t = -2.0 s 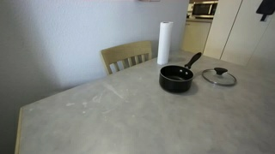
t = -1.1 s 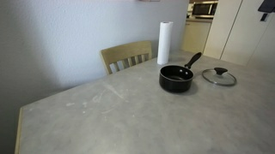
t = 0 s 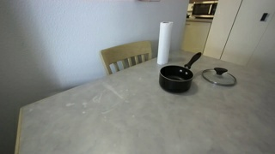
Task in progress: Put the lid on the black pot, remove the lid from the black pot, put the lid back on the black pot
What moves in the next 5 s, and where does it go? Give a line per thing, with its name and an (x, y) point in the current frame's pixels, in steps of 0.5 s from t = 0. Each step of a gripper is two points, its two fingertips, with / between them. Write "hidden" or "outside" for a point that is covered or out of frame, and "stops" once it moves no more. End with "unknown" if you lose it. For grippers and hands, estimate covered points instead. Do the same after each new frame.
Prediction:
gripper: outside outside outside (262, 40)/outside (254, 49)/(265, 54) (252, 53)/(261, 58) (242, 58)/(246, 65) (239, 60)/(242, 67) (225, 61)/(225, 68) (222, 66)/(221, 72) (219, 68)/(218, 73)

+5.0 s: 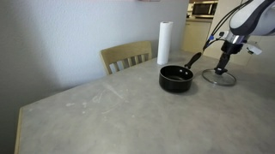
glass lid with black knob: (219, 77) (220, 74) (221, 70) (221, 67) (216, 61) (210, 61) (205, 61) (192, 64) (179, 69) (175, 70) (175, 70)
gripper: (219, 68)/(218, 73) (218, 71)/(218, 74) (221, 70)/(221, 73) (219, 61)/(219, 64) (214, 55)/(214, 58) (207, 55)/(207, 58) (204, 55)/(204, 58) (191, 57)/(191, 60) (177, 62)/(176, 65) (173, 64)/(170, 67) (173, 63)/(171, 66)

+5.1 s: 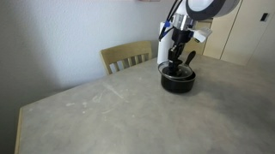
glass lid with black knob: (175, 70) (177, 70) (178, 71) (179, 72) (180, 73) stops
gripper: (174, 63)/(171, 66) (176, 64)/(173, 66) (177, 64)/(174, 67) (177, 65)/(174, 67) (179, 67)/(176, 70) (181, 67)/(176, 71) (183, 63)/(175, 68) (185, 56)/(176, 60) (185, 56)/(176, 60) (184, 58)/(180, 64) (186, 61)/(185, 68)

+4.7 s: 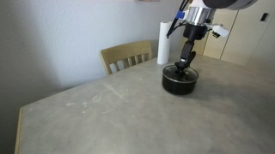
glass lid with black knob: (180, 73) (180, 73) (180, 73) (180, 73) (180, 73) (180, 73) (180, 70) (180, 68) (187, 67) (203, 65) (220, 64)
gripper: (184, 60)/(181, 66) (187, 61)/(186, 68) (185, 63)/(184, 72) (182, 68)/(181, 74) (181, 68)/(180, 72) (182, 68)/(180, 71) (181, 65)/(180, 69) (181, 62)/(180, 66) (185, 61)/(184, 65) (205, 59)/(204, 63) (221, 59)/(221, 62)

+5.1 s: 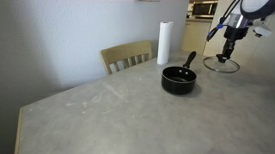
glass lid with black knob: (221, 64) (219, 70) (217, 74) stops
gripper: (222, 59)/(222, 62) (220, 68)/(221, 71) (218, 70)/(218, 73) (217, 70)/(217, 73) (215, 69)/(216, 75) (214, 65)/(213, 71) (216, 59)/(213, 65) (220, 56)/(215, 61) (221, 57)/(216, 63) (220, 62)/(215, 68) (217, 64)/(212, 70)

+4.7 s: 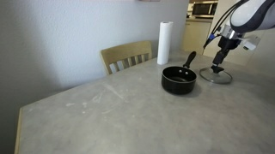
glass lid with black knob: (216, 75) (216, 75) (217, 75) (217, 74) (216, 67) (213, 60) (207, 58) (199, 60) (190, 64) (183, 70) (179, 71)
gripper: (219, 63)/(214, 69) (216, 65)/(212, 71) (214, 68)/(213, 71) (215, 68)/(214, 71) (214, 60)/(212, 63) (211, 53)/(209, 56) (205, 50)/(203, 54) (196, 52)/(194, 56) (186, 56)/(184, 60) (180, 62)/(178, 66) (176, 63)/(174, 67)

